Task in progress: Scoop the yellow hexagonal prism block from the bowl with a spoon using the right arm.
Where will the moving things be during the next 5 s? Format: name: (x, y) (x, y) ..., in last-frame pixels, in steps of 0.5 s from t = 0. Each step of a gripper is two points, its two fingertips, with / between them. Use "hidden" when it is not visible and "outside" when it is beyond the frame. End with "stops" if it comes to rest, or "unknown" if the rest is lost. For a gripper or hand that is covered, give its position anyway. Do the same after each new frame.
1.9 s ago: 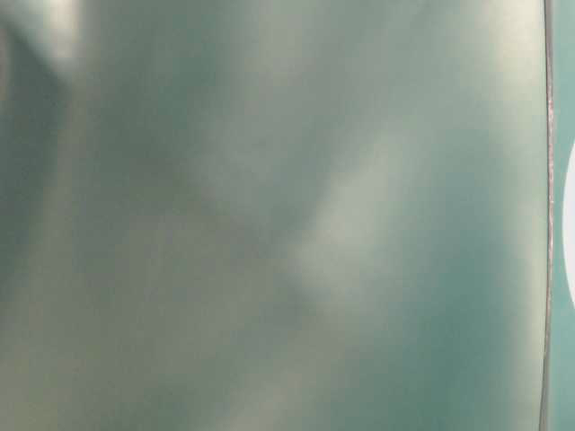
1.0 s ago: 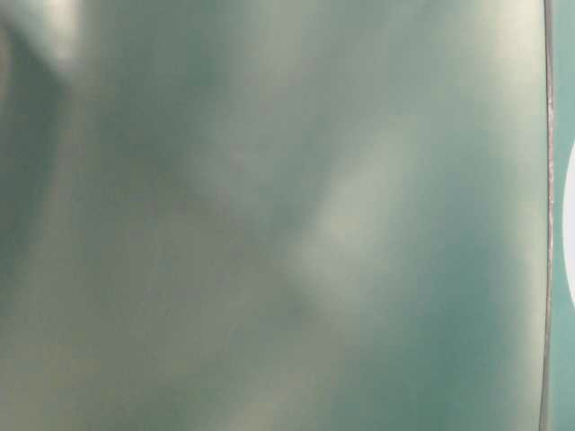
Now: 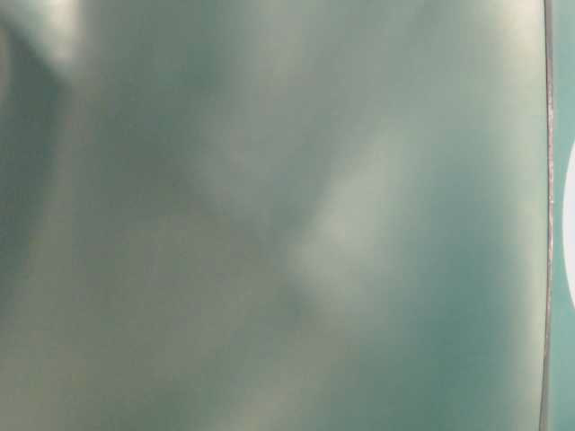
robot's right gripper: outside outside outside outside outside outside outside (485, 2)/(485, 24) (503, 52)/(505, 58) (542, 86)/(540, 85) outside

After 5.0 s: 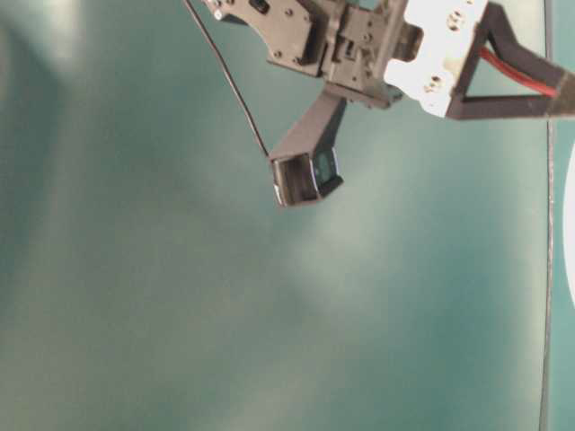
red plastic spoon: (532, 83) (537, 117) (525, 161) (518, 135) (512, 108) (505, 81) (510, 96) (516, 122) (520, 163) (517, 181) (520, 182)
robot's right gripper: outside outside outside/(566, 194) (565, 220)/(556, 206) (490, 135)/(493, 127) (515, 84)/(516, 71) (564, 102)/(559, 86) outside outside (570, 234)/(562, 210) outside/(567, 204)

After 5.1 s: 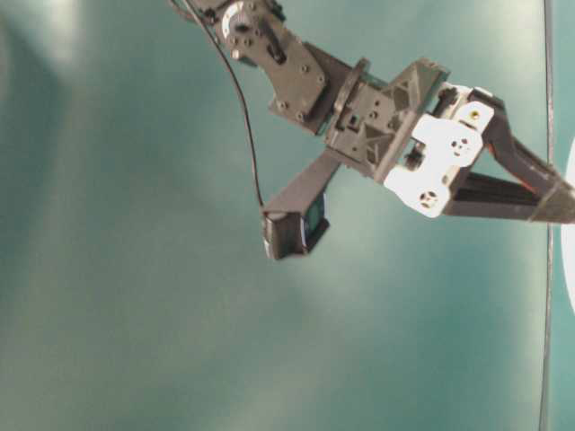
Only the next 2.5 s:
red plastic spoon: (521, 182) (521, 179) (521, 179) (519, 195) (492, 229) (439, 191)
yellow hexagonal prism block: hidden hidden hidden hidden (506, 310) (442, 262)
robot's right gripper: (572, 231)/(565, 208) (554, 229)/(550, 208) (557, 229)/(552, 209) (557, 233)/(551, 213) (470, 215)/(468, 209) (410, 155)/(412, 158)

